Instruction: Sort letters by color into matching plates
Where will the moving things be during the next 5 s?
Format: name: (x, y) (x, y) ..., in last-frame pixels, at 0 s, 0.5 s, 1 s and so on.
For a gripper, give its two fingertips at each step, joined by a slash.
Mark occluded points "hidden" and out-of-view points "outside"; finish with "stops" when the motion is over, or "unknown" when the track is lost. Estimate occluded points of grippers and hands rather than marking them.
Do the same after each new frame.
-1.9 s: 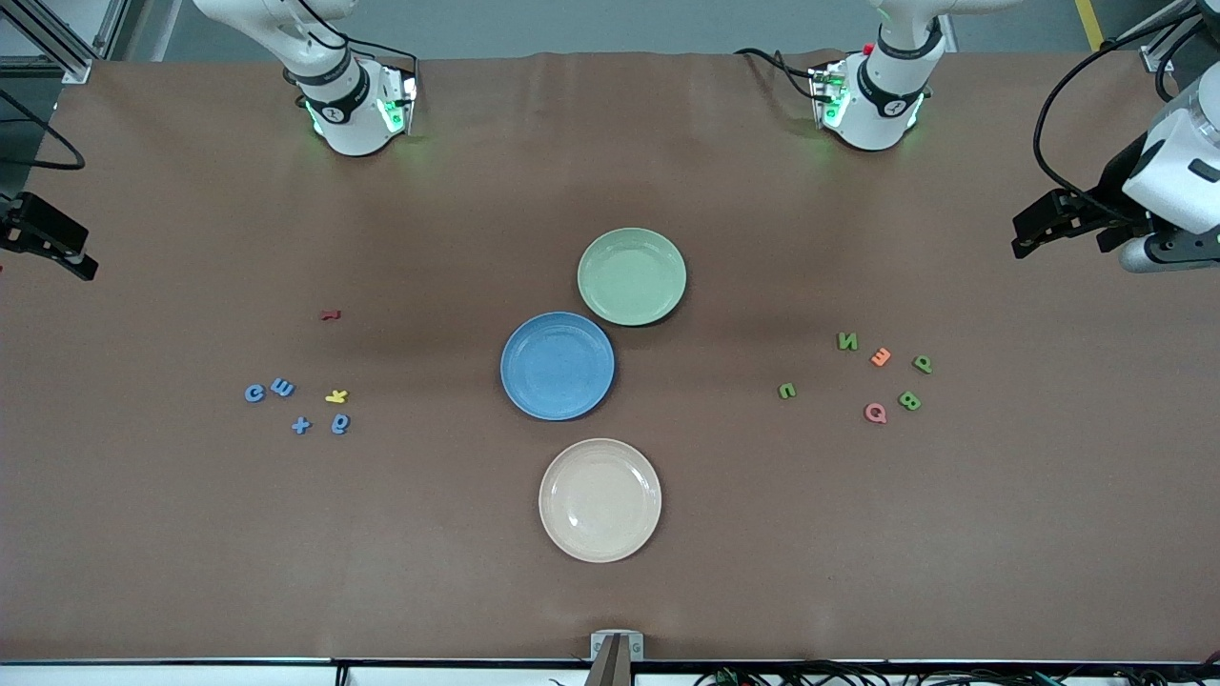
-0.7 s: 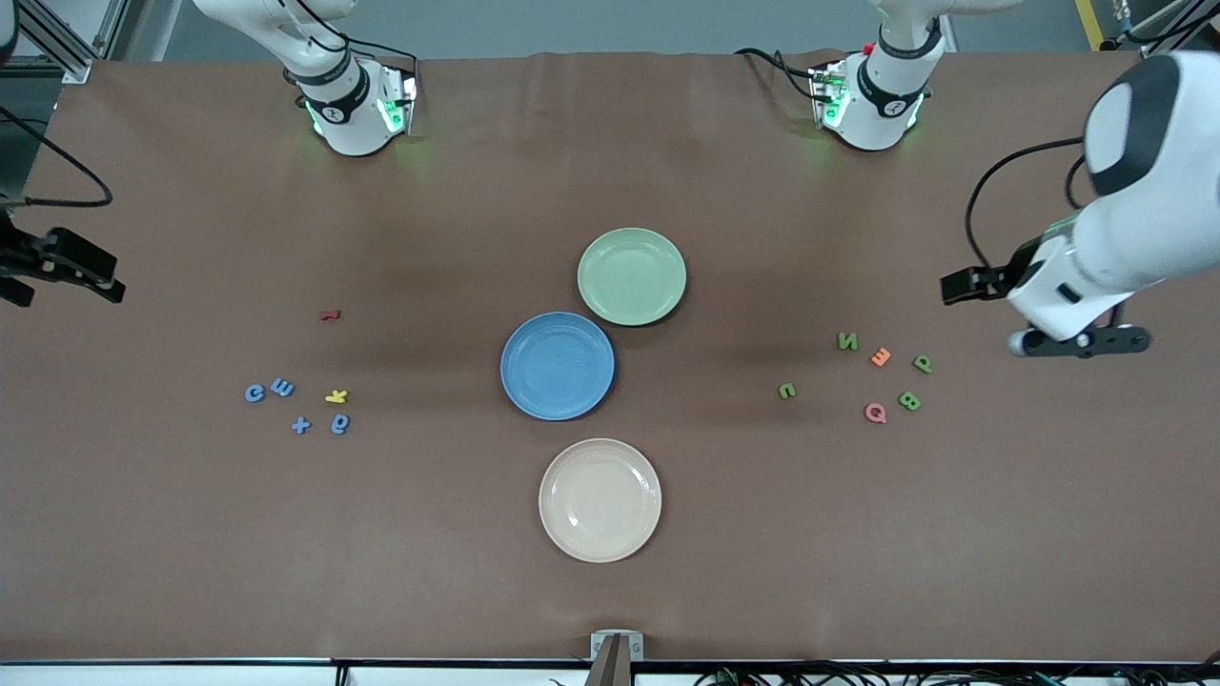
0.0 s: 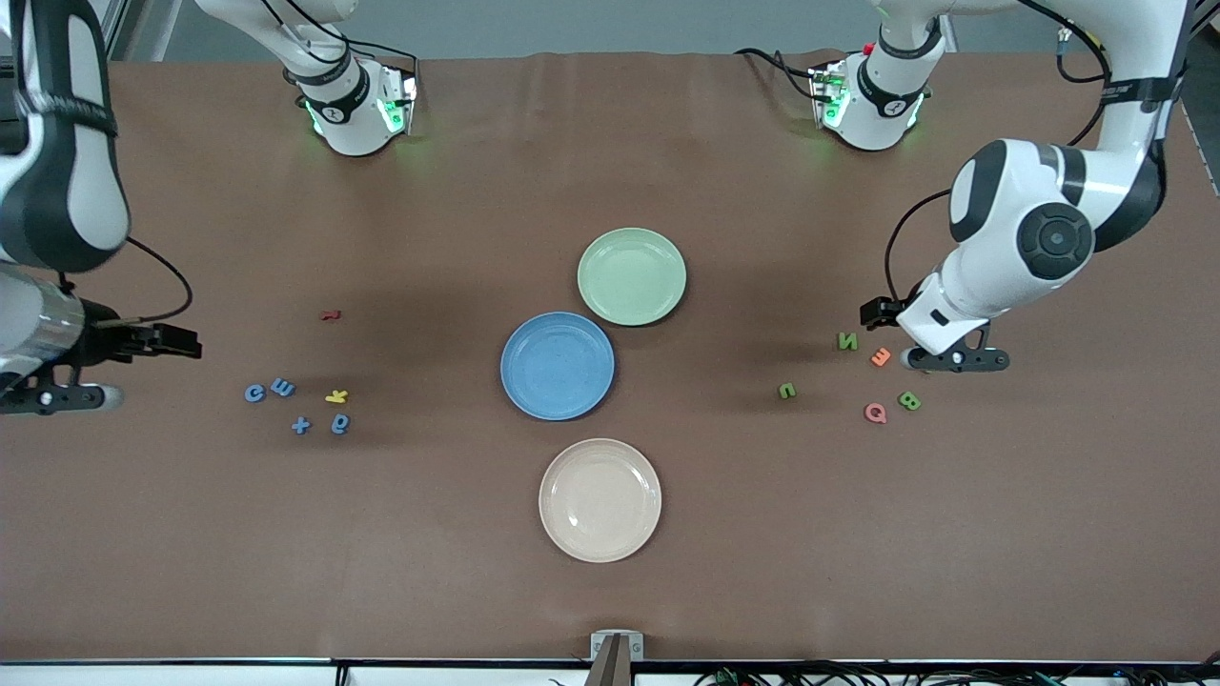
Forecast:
blue letter G: (254, 393) (254, 393) (254, 393) (254, 393) (254, 393) (253, 393) (246, 400) (246, 405) (280, 398) hidden hidden
robot's left gripper: (871, 326)/(928, 327) (860, 328)/(905, 331) (845, 331)/(879, 334) (839, 336)/(868, 338) (837, 340)/(864, 343) (837, 342)/(859, 344) (841, 348)/(858, 350) (823, 336)/(842, 338) (741, 307)/(759, 307) (661, 275)/(678, 272) (631, 274)/(653, 267)
robot's right gripper: (132, 355)/(196, 351) (178, 372)/(233, 366) (218, 381)/(268, 376) (220, 389)/(267, 381) (220, 392)/(266, 383) (227, 394)/(264, 386) (235, 401)/(253, 397) (234, 407)/(253, 402) (278, 393)/(298, 389) (428, 358)/(449, 356) (525, 343)/(543, 341)

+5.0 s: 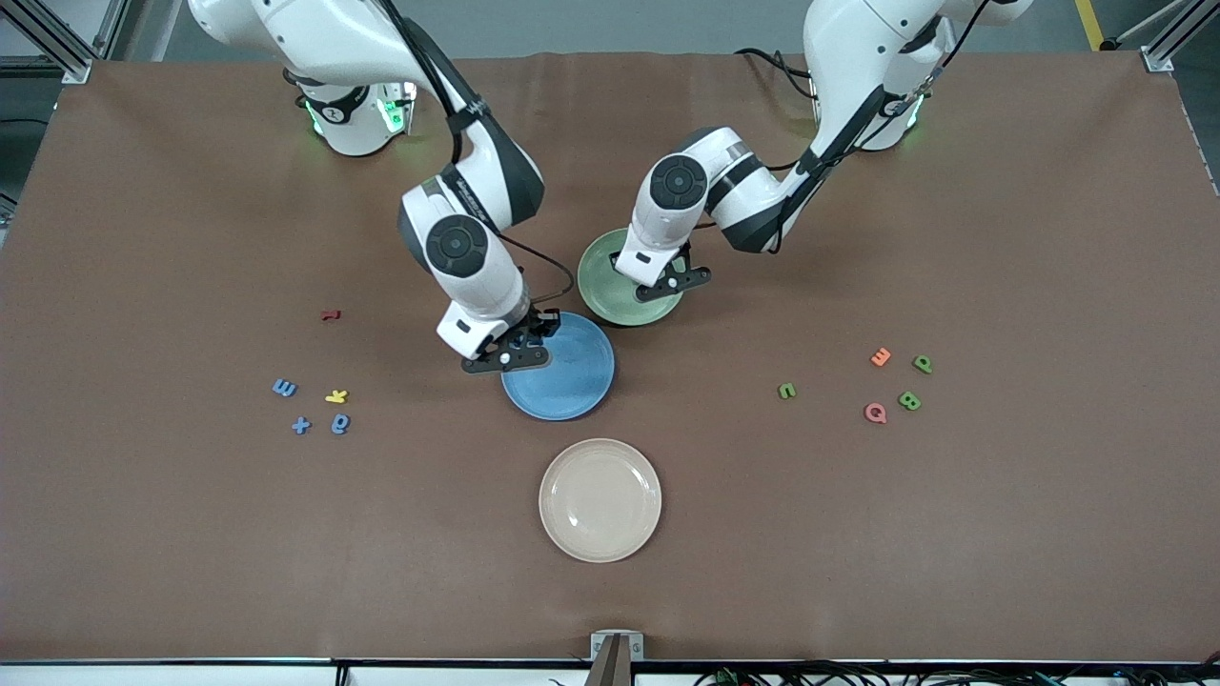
robot's left gripper: (632, 272)/(652, 266) (659, 322)/(704, 305) (743, 371)/(790, 357) (781, 389)/(827, 374) (782, 391)/(828, 375) (782, 392)/(828, 375) (781, 391)/(827, 375) (777, 389)/(823, 374) (774, 387)/(819, 373) (774, 390)/(810, 379) (773, 399)/(804, 389)
robot's right gripper: (521, 342)/(540, 340) (541, 349)/(558, 347) (547, 346)/(568, 342) (496, 338)/(548, 332) (339, 359)/(395, 355) (237, 379)/(289, 370) (250, 384)/(300, 378) (256, 391)/(303, 385) (262, 393)/(298, 388) (269, 392)/(296, 389) (272, 393)/(295, 391)

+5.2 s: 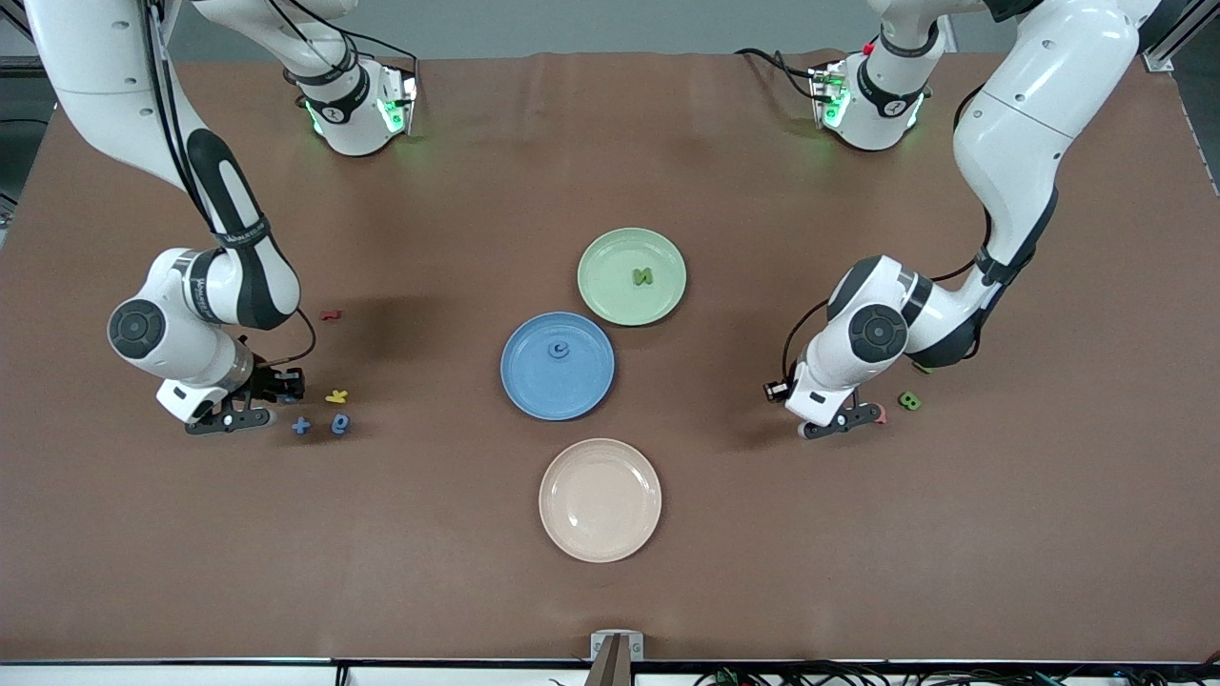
blue letter E: (286, 394) (305, 396) hidden hidden hidden (578, 387) stops
robot's left gripper: (776, 398)/(799, 391) (782, 399)/(795, 395) (757, 379)/(770, 375) (713, 355)/(726, 349) (668, 319)/(681, 313) (641, 295)/(653, 289) (624, 293)/(654, 277) (666, 356)/(707, 331) (771, 412)/(818, 394) (858, 425)/(905, 421) (892, 426)/(931, 419)
robot's right gripper: (275, 397)/(298, 394) (294, 398)/(319, 391) (423, 374)/(449, 371) (531, 360)/(555, 361) (555, 376)/(579, 377) (568, 379)/(591, 380) (551, 369)/(600, 371) (437, 359)/(496, 357) (301, 390)/(358, 381) (267, 411)/(319, 400) (271, 411)/(320, 402)

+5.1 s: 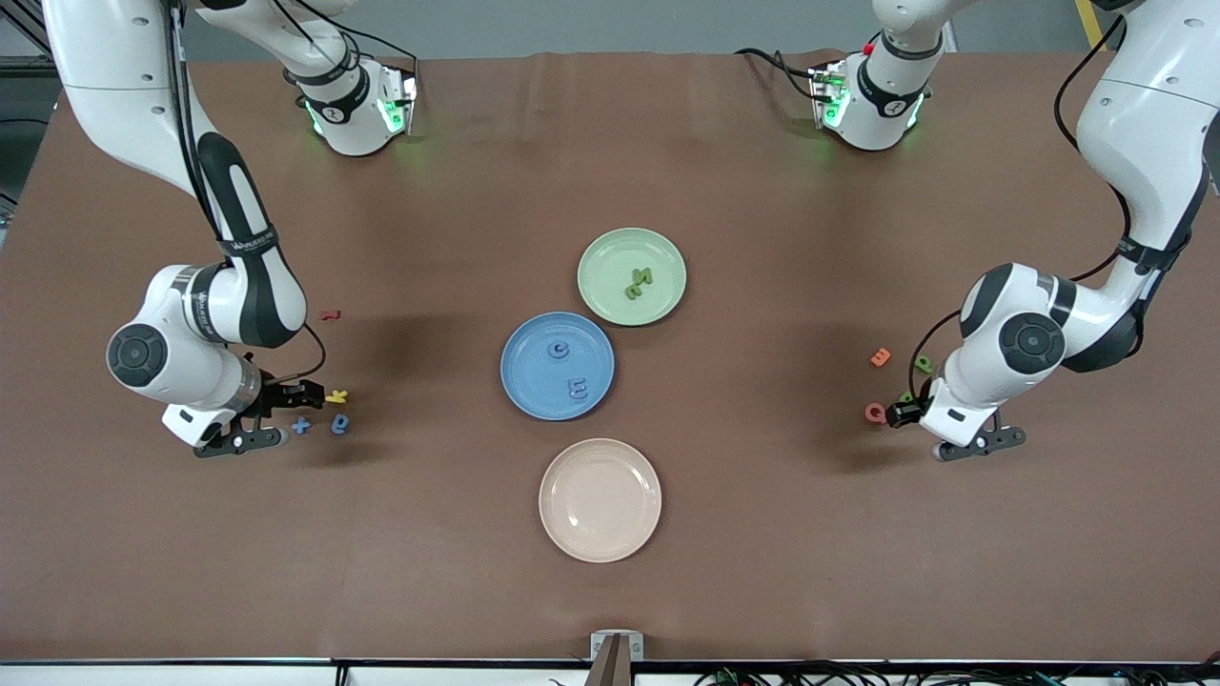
blue letter x: (301, 425) (301, 425) (301, 425) (301, 425) (301, 425) (301, 428) hidden hidden hidden hidden (570, 372)
green letter B: (909, 400) (909, 400) (909, 400) hidden hidden hidden hidden hidden hidden (639, 282) (641, 286)
robot's left gripper: (899, 424)/(935, 415) (912, 416)/(940, 399) (908, 412)/(933, 395) (906, 406)/(923, 395) (901, 409)/(913, 401) (854, 400)/(868, 395) (797, 381)/(811, 375) (712, 339)/(726, 334) (644, 294)/(657, 287) (628, 276)/(651, 263) (652, 319)/(691, 292)
robot's right gripper: (270, 413)/(317, 404) (269, 423)/(311, 416) (275, 429)/(313, 422) (281, 429)/(315, 423) (288, 429)/(312, 425) (293, 430)/(310, 427) (313, 432)/(331, 428) (415, 401)/(434, 399) (532, 358)/(550, 359) (560, 371)/(578, 372) (559, 367)/(595, 368)

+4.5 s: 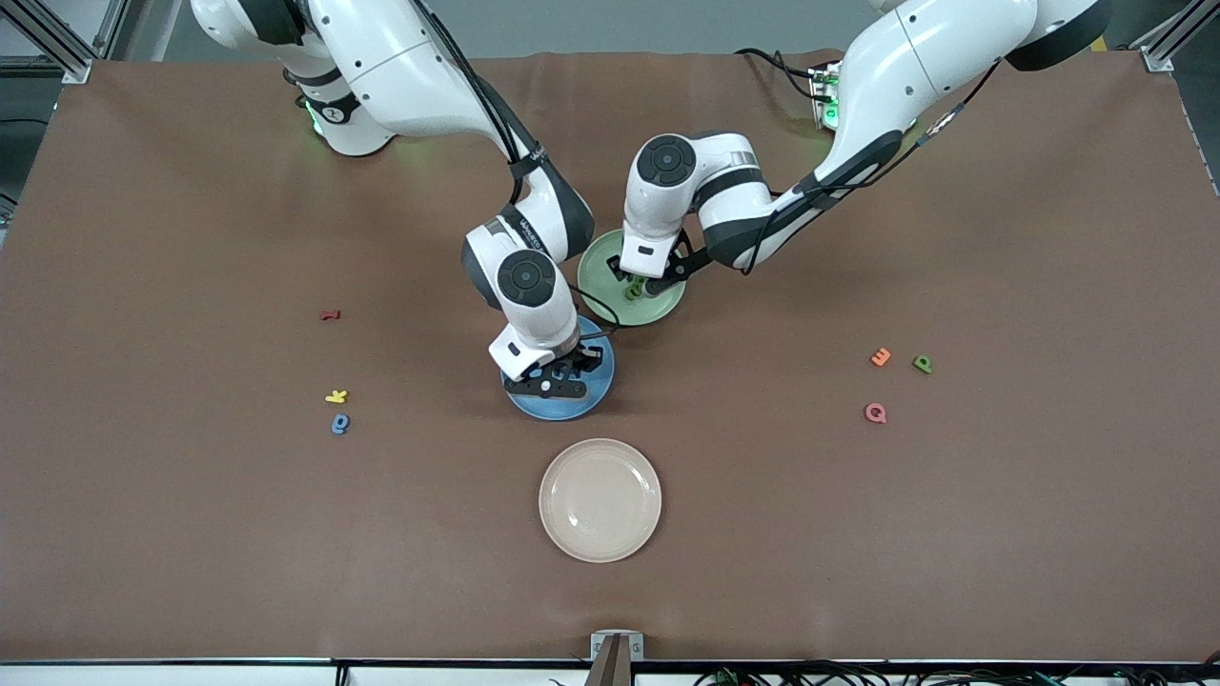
robot's left gripper: (628, 277)/(653, 263) (658, 324)/(697, 296) (775, 379)/(808, 343) (864, 398)/(893, 358) (913, 388)/(942, 352) (922, 380)/(947, 351) (915, 375)/(935, 351) (915, 372)/(930, 355) (918, 373)/(927, 363) (883, 390)/(895, 382) (792, 378)/(805, 371)
robot's right gripper: (561, 371)/(578, 372) (557, 367)/(595, 368) (480, 364)/(535, 367) (346, 408)/(402, 404) (283, 438)/(336, 432) (309, 442)/(348, 436) (319, 431)/(353, 426) (323, 428)/(353, 423) (331, 428)/(349, 425) (343, 429)/(358, 426) (407, 395)/(423, 393)

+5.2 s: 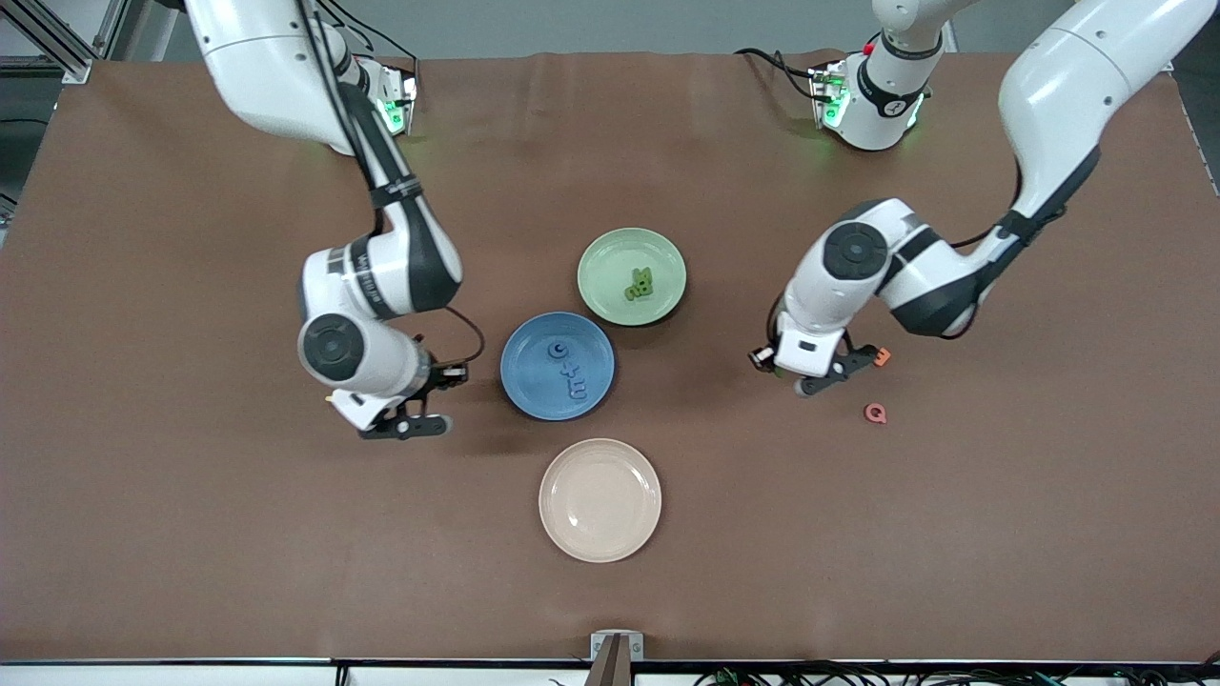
robot's left gripper: (767, 367)/(780, 360) (703, 331)/(716, 324) (659, 297)/(671, 290) (646, 278)/(660, 270) (645, 304)/(684, 280) (709, 374)/(751, 348) (769, 430)/(817, 407) (825, 449)/(878, 427) (866, 453)/(925, 435) (937, 421)/(1001, 405) (1033, 336)/(1105, 323)
robot's right gripper: (437, 382)/(454, 380) (493, 364)/(510, 363) (514, 363)/(530, 362) (513, 365)/(535, 362) (485, 344)/(537, 339) (343, 273)/(406, 274) (167, 244)/(237, 241) (97, 248)/(172, 247) (34, 243)/(117, 240) stops

